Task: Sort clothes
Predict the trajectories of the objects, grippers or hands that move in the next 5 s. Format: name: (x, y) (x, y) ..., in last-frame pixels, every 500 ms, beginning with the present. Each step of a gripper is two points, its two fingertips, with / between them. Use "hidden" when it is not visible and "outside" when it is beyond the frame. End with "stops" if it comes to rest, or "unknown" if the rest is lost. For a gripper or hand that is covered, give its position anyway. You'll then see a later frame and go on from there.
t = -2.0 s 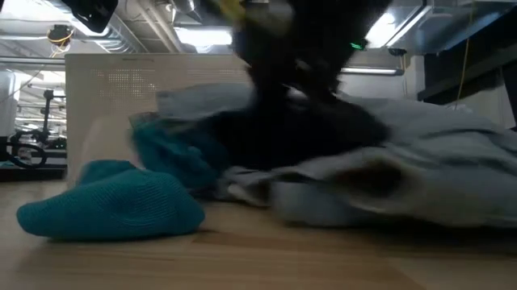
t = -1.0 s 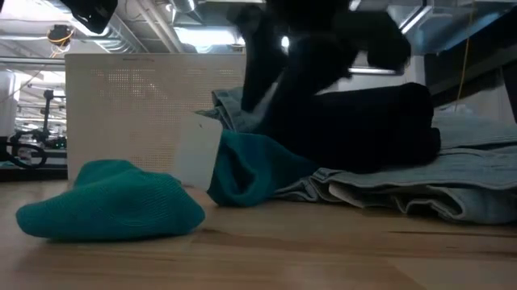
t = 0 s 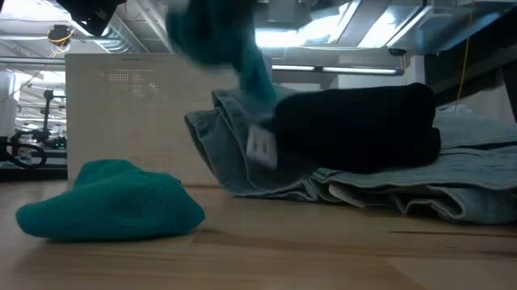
teal sock: (115, 205) (115, 205) (115, 205) (115, 205) (115, 205) (115, 205) (122, 201) (139, 171) (162, 99) (197, 9) (208, 42)
robot's right gripper: (229, 17)/(227, 16) outside (227, 26)/(227, 25) (211, 6)/(209, 6) (181, 6)/(172, 3) (160, 100)/(164, 96) (157, 186)/(168, 172) (168, 188)/(171, 180) (168, 31)/(168, 31) outside (212, 24)/(213, 23)

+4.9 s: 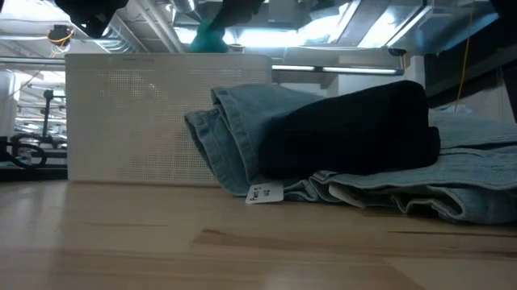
black garment: (352, 132) (352, 132) (352, 132) (352, 132) (352, 135) (352, 138) (342, 127) (297, 64) (254, 27) (226, 21) (224, 43)
robot's right gripper: (212, 22)/(213, 21) (210, 26)/(214, 23) outside outside (387, 75)/(363, 65) (354, 97)/(339, 89) (355, 132)/(348, 127) (299, 12)/(299, 12) outside outside (232, 16)/(234, 15)

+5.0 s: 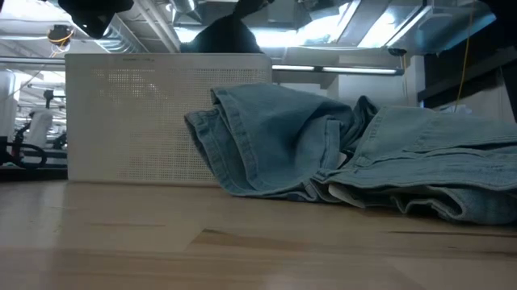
robot's right gripper: (232, 16)/(234, 15) (229, 14)/(234, 12) (229, 14)/(234, 12) (229, 14)/(234, 12) (225, 9)/(232, 7) outside outside (374, 34)/(353, 27) (396, 76)/(376, 68) (364, 84)/(353, 81) (365, 137)/(358, 130)

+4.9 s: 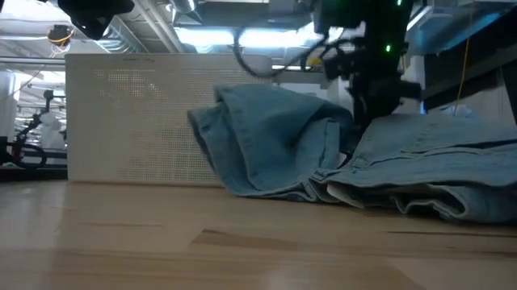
light blue jeans: (358, 153) (356, 151) (355, 121) (333, 126) (310, 131) (287, 135) (285, 137) (284, 140) stops
robot's left gripper: (132, 4)/outside (132, 5)/outside (132, 5)/outside (133, 4)/outside outside outside outside outside outside stops
robot's right gripper: (362, 130)/(354, 124) (356, 93)/(355, 92) outside outside outside outside (149, 65)/(147, 62) (204, 17)/(189, 7) (304, 7)/outside (360, 32)/(344, 23) (422, 110)/(408, 100)

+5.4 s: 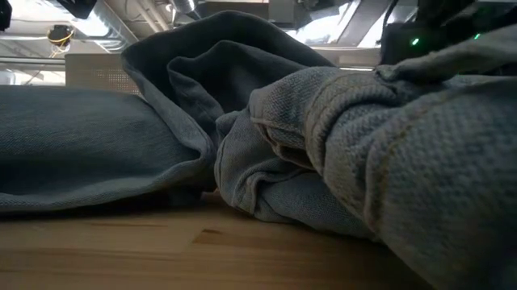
dark gray patterned garment: hidden hidden hidden hidden hidden (349, 44) (316, 27) hidden hidden hidden hidden
robot's right gripper: (434, 154)/(429, 140) (409, 184)/(410, 178) (412, 184)/(412, 184) (381, 155)/(381, 155) (345, 64)/(345, 64) outside outside outside (187, 10)/(190, 8) outside (297, 3)/outside

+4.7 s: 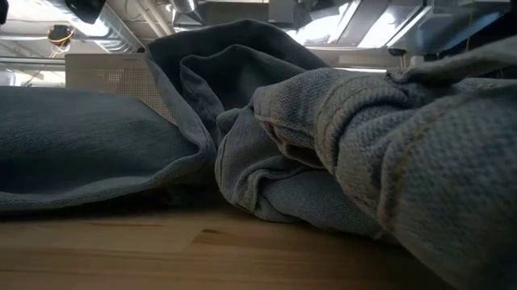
dark plaid garment: hidden hidden hidden hidden hidden hidden (242, 32) (190, 26) (166, 34) (163, 35) (162, 35)
robot's right gripper: outside (310, 14)/(306, 7) (340, 71)/(340, 61) (327, 111)/(331, 102) (295, 131)/(303, 123) (274, 54)/(274, 54) outside outside (180, 21)/(186, 18) outside (296, 29)/(290, 25)

